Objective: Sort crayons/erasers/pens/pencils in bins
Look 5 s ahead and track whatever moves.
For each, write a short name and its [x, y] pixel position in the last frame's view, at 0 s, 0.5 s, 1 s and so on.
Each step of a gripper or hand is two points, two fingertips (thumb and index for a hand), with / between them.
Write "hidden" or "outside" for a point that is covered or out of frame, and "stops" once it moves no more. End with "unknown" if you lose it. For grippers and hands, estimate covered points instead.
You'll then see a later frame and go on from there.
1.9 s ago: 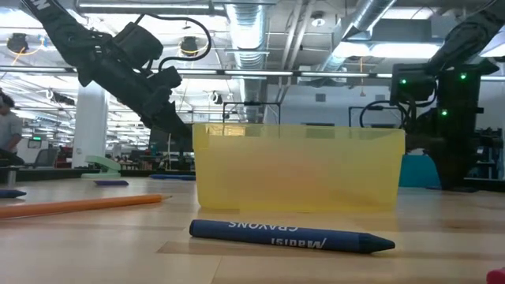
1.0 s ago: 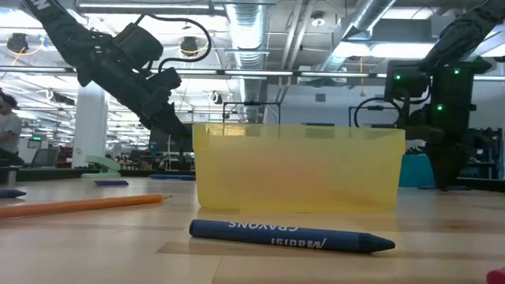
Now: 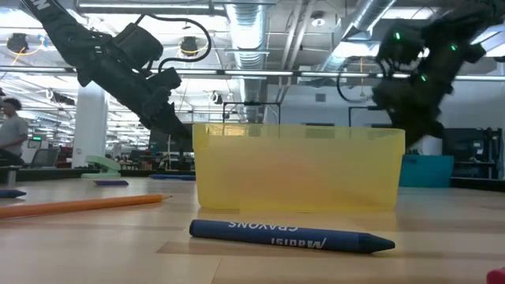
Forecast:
purple eraser: [111, 183] [111, 183] [111, 183] [111, 183] [111, 183] [111, 183] [111, 183] [111, 183] [111, 183] [112, 183] [132, 165]
robot's left gripper: [191, 138]/[191, 138] [189, 140]/[189, 140] [188, 142]/[188, 142] [188, 142]/[188, 142] [187, 143]/[187, 143] [167, 138]/[167, 138] [108, 147]/[108, 147] [108, 173]/[110, 175] [102, 186]/[104, 189] [104, 187]/[104, 188] [126, 172]/[125, 172]
robot's right gripper: [386, 155]/[387, 155] [294, 101]/[295, 102] [268, 147]/[268, 147] [262, 171]/[263, 171] [272, 129]/[272, 130] [314, 99]/[314, 99] [336, 92]/[336, 92] [337, 96]/[337, 96] stops

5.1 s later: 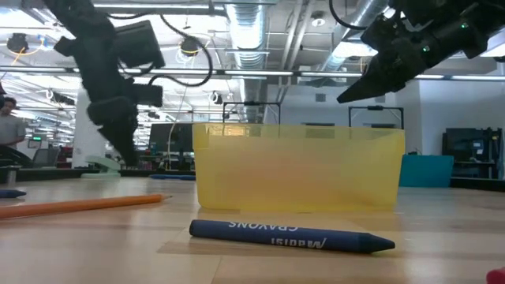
purple eraser: [137, 161] [184, 118] [230, 76] [238, 80] [242, 80] [245, 78] [253, 74] hidden hidden hidden hidden
robot's left gripper: [136, 165]/[136, 166] [205, 98]/[206, 99] [226, 78]/[228, 78] [233, 84]/[235, 84] [240, 81]/[243, 80] [237, 86]/[242, 85] [224, 87]/[231, 86] [215, 110]/[218, 110] [216, 113]/[218, 113] stops
robot's right gripper: [338, 98]/[338, 98] [300, 91]/[300, 92] [248, 82]/[254, 97] [239, 65]/[245, 81] [237, 69]/[240, 77] [238, 69]/[239, 72] [245, 65]/[246, 66] [302, 82]/[303, 81] [377, 134]/[378, 134] [383, 165]/[384, 165] [373, 169]/[375, 168]

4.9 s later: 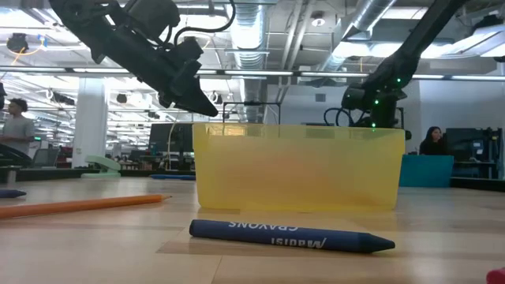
teal plastic bin: [420, 171] [417, 164] [414, 158] [414, 159] [419, 171] stops
robot's left gripper: [216, 114]/[217, 114] [215, 116]/[216, 116] [214, 117]/[215, 117] [214, 117]/[215, 117] [214, 118]/[215, 118] [213, 120]/[213, 119] [212, 121]/[213, 121] [212, 121]/[213, 121] [213, 121]/[214, 121] [209, 125]/[210, 125] [174, 120]/[174, 120]
robot's right gripper: [375, 170]/[376, 169] [367, 167]/[373, 165] [361, 164]/[372, 162] [364, 166]/[376, 163] [376, 158]/[388, 155] [403, 152]/[403, 152] [403, 158]/[404, 158] [390, 159]/[390, 159] [371, 132]/[371, 132] [332, 95]/[332, 95] [330, 77]/[330, 77]

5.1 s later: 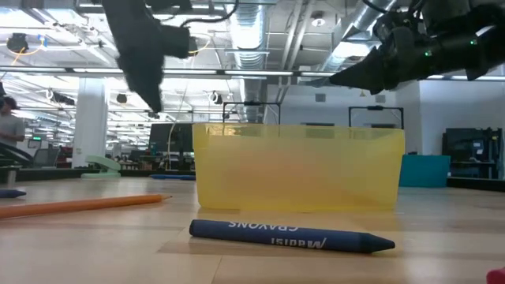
dark blue crayon: [6, 193] [6, 193] [6, 193] [7, 193] [9, 193] [11, 192] [44, 176] [124, 138] [203, 100] hidden hidden
robot's left gripper: [161, 114]/[161, 112] [72, 103]/[66, 98] outside outside outside outside [20, 194]/[17, 195] [84, 170]/[82, 171] [203, 94]/[202, 93] [269, 124]/[269, 124] [282, 169]/[282, 170]
robot's right gripper: [330, 79]/[330, 79] [329, 86]/[329, 86] [330, 91]/[330, 91] [330, 92]/[330, 92] [331, 95]/[331, 95] [331, 96]/[331, 96] [331, 96]/[331, 96] [332, 97]/[332, 97] [332, 98]/[332, 98] [332, 99]/[332, 99] [333, 103]/[333, 103]

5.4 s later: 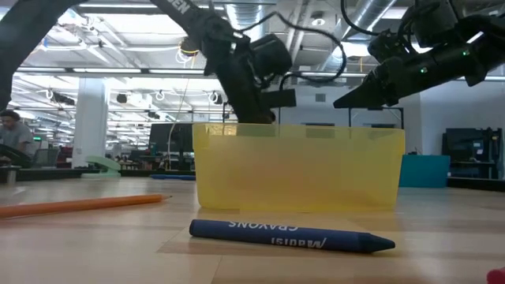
blue pen: [175, 177] [175, 177] [175, 177] [175, 177] [175, 177] [175, 177] [174, 177] [171, 167] [210, 128] [259, 121] hidden
robot's left gripper: [278, 164]/[278, 167] [245, 139]/[245, 139] [223, 118]/[223, 118] [204, 133]/[204, 133] [181, 155]/[181, 155] [178, 169]/[176, 171] [174, 180]/[170, 182] [161, 181]/[160, 181] [210, 125]/[209, 125] [258, 120]/[258, 120] [259, 169]/[259, 169]
robot's right gripper: [334, 103]/[334, 103] [335, 111]/[335, 111] [336, 114]/[336, 114] [336, 114]/[336, 114] [334, 109]/[334, 109] stops

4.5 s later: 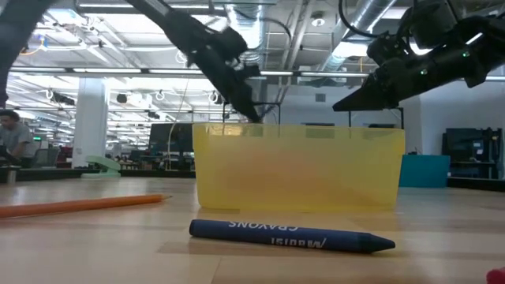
orange pencil with red eraser: [498, 278] [498, 278] [498, 278] [498, 278] [498, 278] [498, 278] [498, 278] [498, 278] [498, 278] [492, 273] [470, 252]
human hand: outside [3, 110]/[60, 137] [32, 92]/[77, 123] outside outside outside outside outside outside outside outside
robot's left gripper: [258, 120]/[258, 120] [259, 169]/[259, 169] [259, 169]/[259, 170] [254, 132]/[254, 133] [242, 108]/[242, 108] [220, 95]/[220, 95] [215, 99]/[215, 99] [215, 98]/[215, 98] [214, 100]/[214, 100] [211, 111]/[211, 111] [213, 103]/[213, 103]
robot's right gripper: [333, 106]/[333, 106] [333, 107]/[333, 107] [333, 107]/[333, 107] [333, 106]/[333, 106] [334, 104]/[334, 104] [338, 98]/[338, 98] [412, 82]/[411, 83] outside/[502, 113] outside outside outside

